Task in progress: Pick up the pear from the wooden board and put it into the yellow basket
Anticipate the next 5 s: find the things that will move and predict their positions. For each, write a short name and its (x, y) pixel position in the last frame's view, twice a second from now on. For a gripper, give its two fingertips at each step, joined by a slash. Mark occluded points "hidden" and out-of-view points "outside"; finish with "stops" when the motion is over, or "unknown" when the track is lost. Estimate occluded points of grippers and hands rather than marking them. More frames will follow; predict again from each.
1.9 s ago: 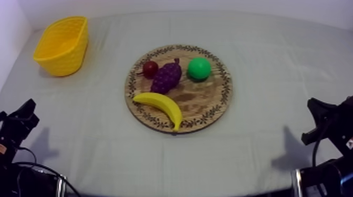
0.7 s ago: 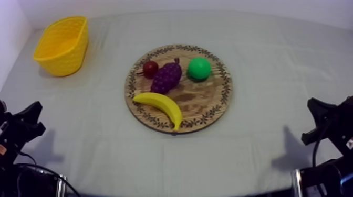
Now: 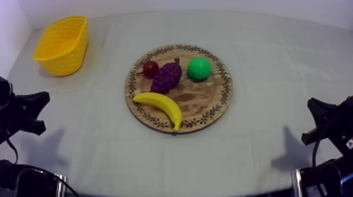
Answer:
robot's left gripper: (47, 99)/(47, 99) (60, 83)/(60, 83) (95, 76)/(95, 76) (124, 53)/(124, 53) (159, 46)/(159, 46) (205, 39)/(205, 39) (196, 42)/(209, 42) (185, 50)/(213, 50) (181, 58)/(209, 58) (181, 64)/(211, 65) (184, 68)/(213, 70)

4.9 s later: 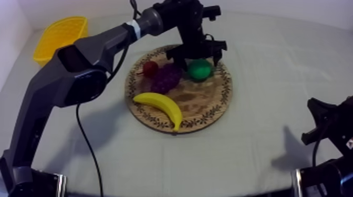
green round toy fruit: (199, 69) (202, 65) (201, 56) (179, 31) (122, 19) (71, 11) (48, 17) (53, 25) (63, 33) (72, 41) (72, 40)
robot's left gripper: (183, 68)/(213, 69) (186, 70)/(209, 71) (188, 57)/(213, 59) (164, 32)/(193, 31) (110, 20)/(136, 15) (55, 20)/(76, 12) (34, 25)/(53, 15) (45, 32)/(62, 23) (56, 42)/(73, 34) (52, 46)/(76, 34) (55, 36)/(80, 24)

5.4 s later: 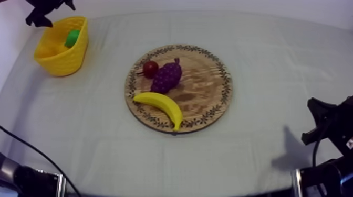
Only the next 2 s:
robot's left gripper: (50, 27)/(75, 14) (41, 27)/(56, 19) (34, 42)/(36, 41) (33, 69)/(34, 69) (39, 101)/(39, 101)

